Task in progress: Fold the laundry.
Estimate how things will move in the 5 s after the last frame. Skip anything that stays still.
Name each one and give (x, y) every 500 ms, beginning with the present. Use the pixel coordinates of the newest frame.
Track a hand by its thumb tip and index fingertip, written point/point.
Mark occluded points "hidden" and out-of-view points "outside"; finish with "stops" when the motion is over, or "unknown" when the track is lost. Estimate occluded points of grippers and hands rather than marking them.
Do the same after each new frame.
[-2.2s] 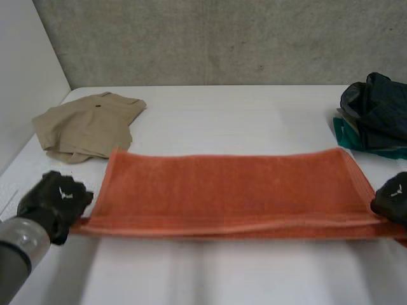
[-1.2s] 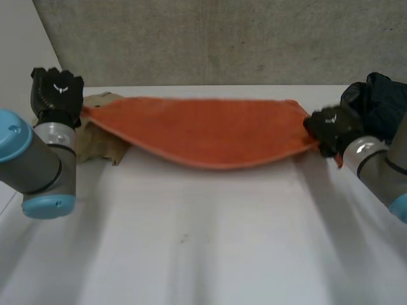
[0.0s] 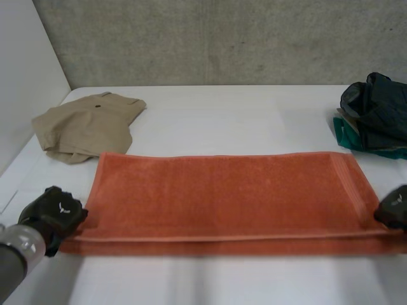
orange towel: (230, 205) (221, 104) (218, 142) (221, 187) (223, 172) (224, 172) (226, 171) (227, 170) (243, 173) (270, 181) (240, 183)
left robot hand: (74, 233)/(85, 217) (78, 108)/(83, 90) (74, 166)/(81, 148) (89, 188)/(94, 172) (113, 144)/(115, 118) (127, 142)/(133, 106) (124, 139)/(131, 102) (117, 144)/(124, 101) (118, 164)/(130, 106) (111, 160)/(122, 99) (109, 159)/(120, 95)
right robot hand: (389, 228)/(376, 217) (364, 100)/(352, 79) (368, 159)/(353, 140) (348, 181)/(334, 166) (326, 137)/(314, 110) (314, 139)/(299, 99) (308, 141)/(293, 97) (327, 158)/(312, 113) (368, 186)/(354, 152) (390, 163)/(382, 145) (243, 178)/(228, 153)

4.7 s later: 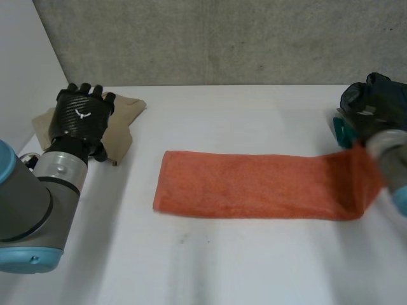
orange towel: (270, 184) (219, 182) (237, 186) (224, 187) (212, 188) (202, 189) (201, 189) (200, 182) (270, 76) (395, 73) (393, 92)
left robot hand: (102, 158)/(112, 95) (114, 159)/(126, 95) (147, 166)/(163, 103) (155, 181)/(169, 121) (163, 197)/(175, 139) (170, 185)/(183, 125) (191, 172)/(215, 109) (191, 172)/(214, 110) (188, 159)/(211, 92) (190, 164)/(214, 97) (198, 171)/(228, 102)
right robot hand: (357, 144)/(345, 119) (167, 201)/(149, 175) (304, 193)/(290, 170) (284, 193)/(267, 161) (263, 193)/(243, 151) (247, 181)/(225, 128) (223, 224)/(200, 181) (218, 205)/(201, 178) (287, 76)/(277, 43) outside outside

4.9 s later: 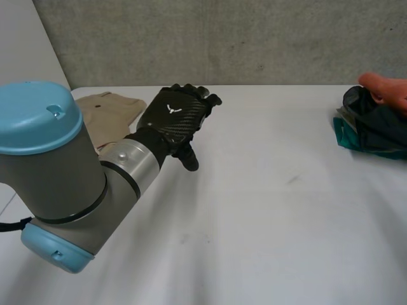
tan shorts: (89, 127) (89, 127) (89, 127) (91, 126) (115, 135) (208, 185) (224, 226) (227, 227) (185, 188) (209, 202) (251, 232)
left robot hand: (193, 168)/(219, 101) (218, 183)/(260, 108) (138, 98)/(152, 17) (109, 122)/(119, 75) (110, 146)/(119, 123) (199, 166)/(219, 124) (157, 167)/(183, 102) (172, 202)/(188, 159) (149, 126)/(154, 93) (162, 149)/(174, 99) (186, 205)/(212, 132)
right robot hand: outside outside (362, 86)/(356, 10) (319, 159)/(300, 94) (289, 214)/(262, 158) (309, 195)/(289, 138) (316, 189)/(298, 132) (312, 191)/(292, 134) (312, 189)/(292, 133) (321, 185)/(294, 130) (333, 180)/(296, 128)

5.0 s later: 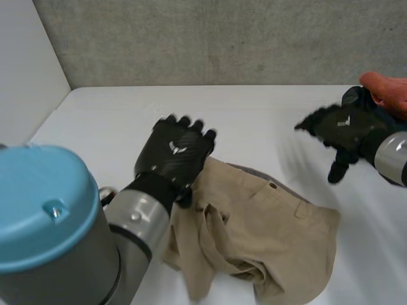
tan shorts: (251, 232) (251, 232) (216, 168) (205, 164) (205, 172) (211, 158) (218, 142) (223, 135) (224, 142) (226, 150) (236, 185)
left robot hand: (186, 205)/(212, 132) (225, 267)/(246, 229) (191, 146)/(203, 117) (167, 153)/(185, 106) (154, 221)/(173, 178) (145, 190)/(163, 154) (139, 137)/(154, 108) (135, 117)/(149, 92) (135, 147)/(148, 123) (135, 176)/(147, 154) (146, 224)/(161, 198)
right robot hand: (333, 180)/(296, 128) (347, 232)/(301, 186) (316, 170)/(295, 143) (292, 159)/(285, 144) (292, 165)/(286, 150) (307, 138)/(298, 120) (325, 104)/(312, 83) (331, 98)/(317, 76) (320, 133)/(306, 113) (309, 169)/(295, 151) (316, 215)/(301, 200)

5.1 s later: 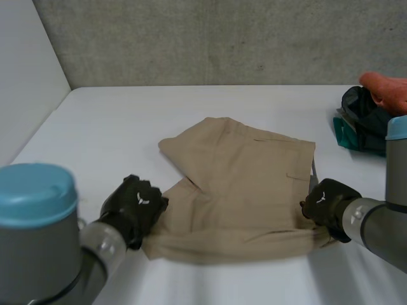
tan shorts: (238, 194) (247, 54) (228, 107) (219, 166) (232, 203) (242, 164) (240, 159) (239, 158) (249, 160) (285, 171) (264, 170)
left robot hand: (149, 234)/(165, 207) outside outside (135, 212)/(142, 193) (140, 258)/(149, 241) (179, 132)/(183, 112) (197, 120)/(201, 83) (175, 112)/(184, 56) (163, 163)/(173, 99) (163, 153)/(176, 85) (196, 138)/(214, 73)
right robot hand: (318, 225)/(303, 210) outside outside (302, 198)/(289, 185) (328, 245)/(312, 230) (312, 156)/(301, 135) (304, 131)/(300, 102) (317, 161)/(305, 116) (326, 187)/(315, 164) (369, 172)/(356, 147) (315, 153)/(303, 105)

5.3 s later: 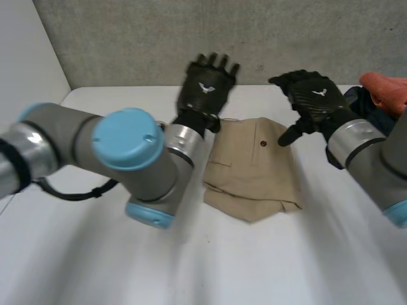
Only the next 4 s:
orange towel: (392, 93) (392, 93) (392, 93) (392, 93) (392, 93) (392, 93) (392, 93) (392, 93) (383, 105)
tan shorts: (251, 169) (252, 171) (252, 172) (253, 173) (255, 155) (256, 136) (258, 118) (394, 29) (391, 83)
left robot hand: (216, 129)/(237, 65) (219, 132)/(242, 67) (221, 134)/(247, 68) (224, 137)/(252, 69) (222, 147)/(252, 77) (220, 158)/(252, 86) (219, 168)/(251, 95) (219, 165)/(252, 91) (235, 168)/(270, 88)
right robot hand: (282, 142)/(270, 80) (284, 156)/(269, 96) (286, 169)/(268, 112) (288, 183)/(267, 128) (285, 162)/(266, 116) (283, 141)/(266, 104) (280, 119)/(265, 92) outside outside

